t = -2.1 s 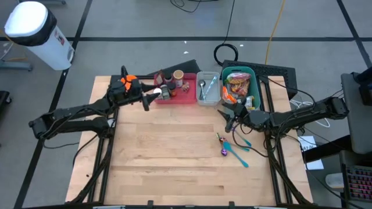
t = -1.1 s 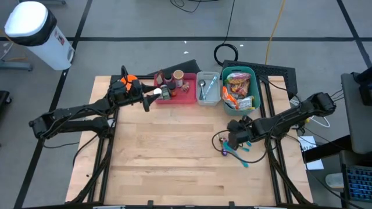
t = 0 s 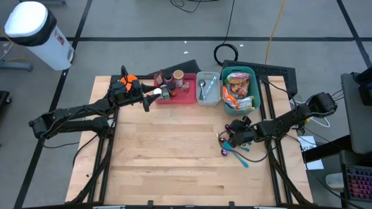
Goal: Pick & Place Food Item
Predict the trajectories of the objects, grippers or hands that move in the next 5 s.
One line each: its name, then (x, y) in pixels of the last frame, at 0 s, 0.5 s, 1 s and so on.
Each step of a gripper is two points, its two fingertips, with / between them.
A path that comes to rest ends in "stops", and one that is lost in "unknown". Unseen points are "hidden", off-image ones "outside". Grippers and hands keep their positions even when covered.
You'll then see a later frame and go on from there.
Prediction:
purple spoon with teal handle: (241, 136) (235, 136) (235, 136) (231, 133) (227, 129) (222, 121) (216, 116) (214, 114) (214, 114) (214, 114) (212, 108)
robot's left gripper: (158, 87)/(161, 94) (158, 87)/(161, 94) (158, 88)/(161, 94) (158, 87)/(161, 94) (157, 86)/(161, 92) (168, 92)/(169, 100) (193, 101)/(195, 110) (201, 103)/(203, 112) (203, 101)/(206, 110) (204, 103)/(204, 104) (202, 103)/(202, 103)
robot's right gripper: (227, 133)/(230, 128) (225, 133)/(227, 129) (225, 132)/(227, 128) (224, 132)/(227, 128) (215, 125)/(217, 120) (211, 118)/(213, 113) (204, 110)/(207, 105) stops

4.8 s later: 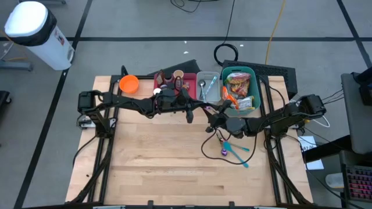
purple spoon with teal handle: (214, 113) (208, 100) (206, 93) (205, 88) (206, 91) stops
robot's left gripper: (203, 104)/(203, 104) (195, 92)/(195, 92) (198, 78)/(198, 78) (203, 81)/(203, 81) (207, 89)/(207, 89) (207, 88)/(207, 90) (205, 83)/(205, 85) (197, 87)/(197, 89) (179, 90)/(180, 91) (160, 90)/(160, 91) (153, 92)/(154, 93)
robot's right gripper: (203, 109)/(206, 104) (202, 109)/(207, 103) (207, 116)/(211, 108) (208, 116)/(211, 109) stops

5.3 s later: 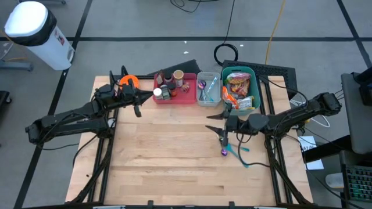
teal spatula: (235, 154) (235, 154) (235, 154) (235, 154) (235, 154) (235, 153) (227, 142) (218, 128) (209, 115) (208, 109) (208, 109)
robot's left gripper: (153, 92)/(154, 94) (153, 92)/(154, 94) (153, 92)/(154, 94) (153, 92)/(154, 94) (153, 92)/(154, 94) (153, 92)/(154, 94) (153, 92)/(154, 94) (162, 91)/(164, 97) (183, 95)/(184, 104) (196, 97)/(198, 108) (196, 94)/(199, 102)
robot's right gripper: (206, 124)/(207, 117) (211, 134)/(213, 124) (227, 152)/(229, 144) (232, 159)/(235, 152) (237, 155)/(238, 151) (238, 153)/(238, 152) (227, 150)/(227, 150) (209, 132)/(209, 131) (203, 109)/(204, 109) (202, 103)/(203, 102) (202, 103)/(202, 102)

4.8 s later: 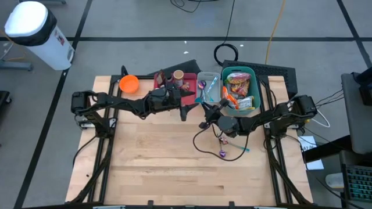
teal spatula: (208, 109) (208, 109) (206, 103) (204, 95) stops
robot's left gripper: (196, 93)/(199, 103) (197, 97)/(198, 99) (196, 93)/(196, 94) (202, 80)/(202, 80) (209, 80)/(209, 81) (210, 87)/(210, 87) (209, 83)/(210, 88) (207, 77)/(210, 85) (191, 76)/(193, 86) (161, 83)/(164, 92) (141, 87)/(145, 95)
robot's right gripper: (202, 103)/(202, 103) (201, 104)/(201, 103) (199, 110)/(203, 105) (212, 112)/(216, 104) (215, 113)/(219, 105) (215, 113)/(219, 105) (215, 113)/(219, 105) (215, 113)/(219, 105) (215, 113)/(219, 106) (216, 114)/(219, 106) (215, 122)/(218, 114)

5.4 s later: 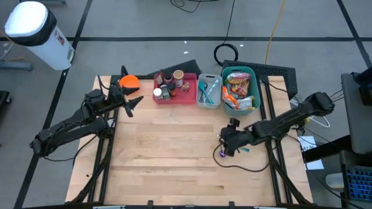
copper spoon with teal handle: (234, 145) (234, 145) (233, 146) (233, 147) (227, 135) (221, 123) (214, 113) (213, 110) (213, 110) (210, 104) (208, 99)
robot's left gripper: (140, 88)/(144, 96) (141, 89)/(144, 97) (141, 89)/(144, 97) (141, 89)/(144, 97) (141, 89)/(144, 96) (142, 86)/(145, 93) (158, 84)/(160, 92) (182, 90)/(185, 99) (201, 95)/(204, 106) (202, 96)/(203, 100) (199, 93)/(199, 93)
robot's right gripper: (218, 140)/(220, 132) (228, 148)/(230, 140) (232, 147)/(233, 144) (234, 146)/(234, 145) (226, 141)/(226, 141) (213, 127)/(213, 127) (208, 107)/(208, 107) (206, 103)/(206, 103) (206, 103)/(206, 103) (206, 103)/(206, 103) (204, 106)/(205, 105)

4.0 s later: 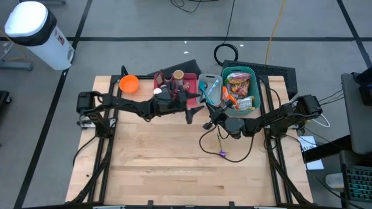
copper spoon with teal handle: (213, 110) (210, 104) (208, 99) (206, 93) stops
robot's left gripper: (201, 95)/(204, 106) (202, 96)/(203, 100) (199, 93)/(199, 93) (202, 82)/(202, 82) (208, 83)/(209, 83) (209, 87)/(209, 87) (207, 82)/(209, 90) (207, 82)/(210, 90) (195, 87)/(196, 96) (176, 93)/(179, 100) (176, 94)/(178, 101)
robot's right gripper: (206, 103)/(206, 103) (206, 103)/(206, 103) (204, 106)/(205, 105) (212, 112)/(217, 104) (213, 113)/(217, 105) (213, 112)/(217, 104) (213, 112)/(217, 104) (213, 112)/(217, 104) (213, 113)/(217, 105) (210, 133)/(210, 124) (217, 141)/(219, 136)

